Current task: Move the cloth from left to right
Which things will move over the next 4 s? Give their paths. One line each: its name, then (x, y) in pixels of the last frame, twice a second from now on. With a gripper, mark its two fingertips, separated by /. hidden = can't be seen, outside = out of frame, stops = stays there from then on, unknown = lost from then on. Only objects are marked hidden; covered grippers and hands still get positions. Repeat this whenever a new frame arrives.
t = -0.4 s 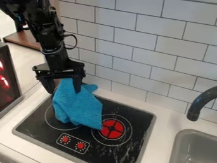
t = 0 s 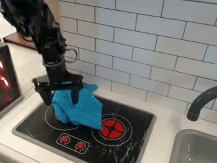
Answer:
blue cloth: (77, 103) (80, 103) (82, 103) (91, 110) (102, 123) (106, 137) (102, 142) (103, 137) (103, 135)
black robot gripper: (48, 105)/(75, 104) (55, 108)/(81, 107) (62, 110)/(86, 110) (73, 116)/(97, 119) (83, 128)/(107, 134) (85, 141)/(111, 149) (79, 147)/(106, 156) (83, 128)/(112, 136) (80, 114)/(111, 120)

